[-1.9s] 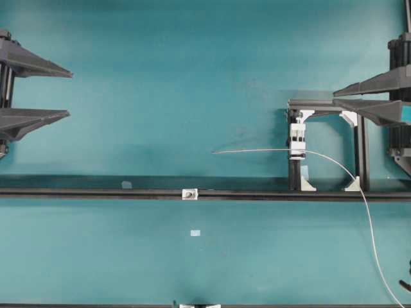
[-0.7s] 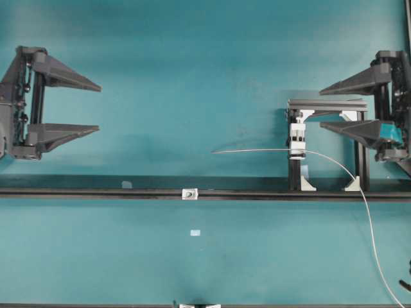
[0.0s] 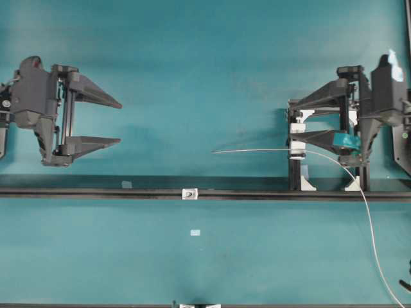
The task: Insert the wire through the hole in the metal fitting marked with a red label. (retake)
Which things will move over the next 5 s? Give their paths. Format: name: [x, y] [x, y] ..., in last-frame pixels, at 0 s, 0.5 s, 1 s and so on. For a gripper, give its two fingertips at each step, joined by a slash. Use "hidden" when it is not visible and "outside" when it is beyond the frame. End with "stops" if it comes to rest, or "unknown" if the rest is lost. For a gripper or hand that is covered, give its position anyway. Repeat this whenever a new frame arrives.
thin white wire: [350, 174] [350, 174] [350, 174] [350, 174] [350, 174] [350, 174] [350, 174] [350, 173] [350, 173] [349, 173] [335, 177]
robot's left gripper: [119, 115]/[117, 151] [124, 120]/[122, 154] [133, 124]/[131, 157] [135, 125]/[134, 158] [135, 125]/[134, 158] [135, 125]/[134, 158] [135, 125]/[134, 158] [135, 125]/[134, 158] [135, 125]/[134, 158] [136, 123]/[134, 156] [134, 118]/[131, 153]
robot's right gripper: [288, 147]/[288, 118] [268, 157]/[269, 129] [252, 164]/[254, 136] [240, 167]/[242, 140] [233, 169]/[236, 142] [230, 170]/[232, 144] [228, 166]/[230, 146] [229, 157]/[229, 156] [229, 157]/[229, 156] [233, 150]/[233, 149] [238, 143]/[238, 142]

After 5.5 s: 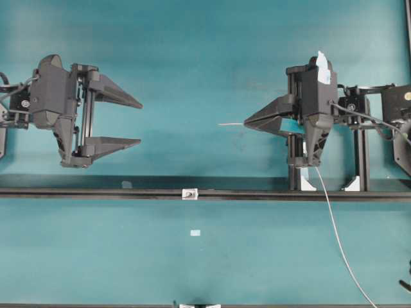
thin white wire: [322, 181] [327, 183] [330, 190] [328, 197] [323, 207] [319, 208] [316, 209] [314, 208] [313, 209] stops
robot's left gripper: [139, 115]/[137, 151] [141, 116]/[139, 152] [147, 141]/[141, 178] [155, 162]/[147, 198] [153, 183]/[142, 218] [156, 185]/[145, 219] [159, 186]/[149, 219] [166, 187]/[157, 220] stops
robot's right gripper: [243, 134]/[243, 133] [245, 135]/[245, 134] [249, 149]/[249, 148] [240, 175]/[240, 174] [237, 202]/[237, 201] [232, 207]/[232, 206] [229, 208]/[229, 207] [228, 207]/[228, 207] [227, 207]/[227, 206] stops

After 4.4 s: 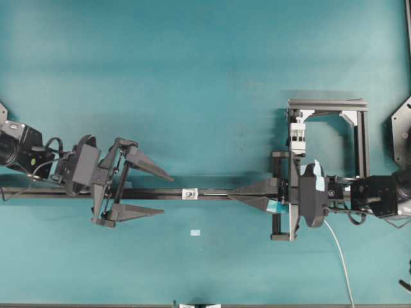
thin white wire: [313, 209] [311, 210] [309, 210] [306, 210] [301, 212] [295, 214] [289, 215] [286, 216] stops
robot's left gripper: [167, 187]/[158, 220] [167, 187]/[159, 219] [169, 188]/[161, 220] [171, 188]/[162, 221] [171, 189]/[163, 221] [172, 189]/[163, 221] [173, 189]/[164, 221] [173, 189]/[164, 222] [174, 192]/[169, 215] [179, 196]/[175, 211] [178, 203]/[177, 205]
robot's right gripper: [227, 207]/[227, 206] [225, 208]/[225, 207] [223, 208]/[223, 207] [220, 208]/[220, 207] [215, 207]/[216, 207] [208, 206]/[208, 205] [202, 205]/[203, 204] [199, 205]/[199, 204] stops

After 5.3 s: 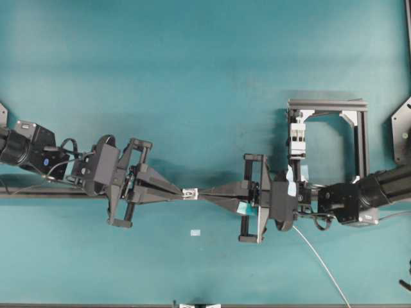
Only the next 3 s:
thin white wire: [284, 216] [284, 216] [282, 217] [270, 222] [255, 221] [246, 220] [243, 219]
robot's left gripper: [178, 204]/[177, 204] [178, 204]/[178, 205] [177, 204]/[177, 205] [167, 202]/[167, 203] [135, 199]/[135, 199] [110, 191]/[110, 191] [99, 188]/[99, 189]
robot's right gripper: [197, 205]/[198, 204] [197, 205]/[197, 204] [199, 216]/[202, 191] [200, 221]/[202, 194] stops

